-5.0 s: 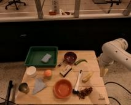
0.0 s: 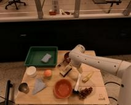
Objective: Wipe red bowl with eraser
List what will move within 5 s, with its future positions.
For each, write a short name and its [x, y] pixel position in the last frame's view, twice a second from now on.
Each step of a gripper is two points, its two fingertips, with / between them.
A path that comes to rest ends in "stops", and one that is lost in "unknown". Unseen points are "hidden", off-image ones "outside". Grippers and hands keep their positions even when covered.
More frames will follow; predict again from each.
robot's right gripper: [80, 74]/[70, 66] [79, 73]/[69, 66] [79, 73]/[68, 66] [79, 73]/[68, 67] [78, 73]/[68, 67] [78, 73]/[67, 66] [76, 72]/[65, 66] [71, 73]/[62, 65] [69, 75]/[60, 67] [66, 74]/[63, 71] [65, 72]/[65, 72]

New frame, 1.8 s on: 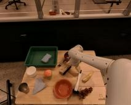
wooden eraser with black felt: [65, 70] [64, 69] [64, 71] [64, 71] [64, 71] [64, 71] [65, 72] [65, 73] [65, 74] [66, 76] [66, 77]
robot's right gripper: [78, 73]/[68, 67] [78, 73]/[68, 67] [77, 72]/[66, 66] [73, 73]/[64, 65] [69, 75]/[60, 66] [67, 75]/[62, 70] [65, 72]/[65, 72] [66, 70]/[65, 69] [67, 68]/[66, 67] [68, 68]/[68, 68] [70, 69]/[69, 68]

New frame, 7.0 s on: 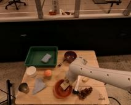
wooden eraser with black felt: [67, 84] [66, 86] [66, 86] [64, 85] [60, 87] [60, 91] [64, 92] [66, 90] [64, 88] [61, 87] [61, 90]
red bowl: [63, 89] [63, 89] [63, 89] [63, 89] [63, 89] [63, 89] [64, 89] [66, 88] stops
robot's right gripper: [67, 83]/[66, 83] [67, 86]/[66, 85] [66, 86]/[66, 85] [65, 84]/[64, 83] [59, 86]/[59, 85] [59, 91]/[58, 91] [66, 92]/[65, 91] [67, 89]/[66, 89] [65, 86]/[64, 86] [61, 85]/[60, 84] [61, 89]/[60, 89]

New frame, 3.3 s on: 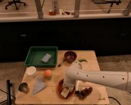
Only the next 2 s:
wooden eraser with black felt: [66, 92] [65, 89] [63, 86] [59, 89] [64, 92]
robot's right gripper: [67, 91]/[66, 90] [66, 87]/[65, 87] [63, 85]/[62, 84] [59, 87]/[59, 87] [65, 90]/[64, 90]

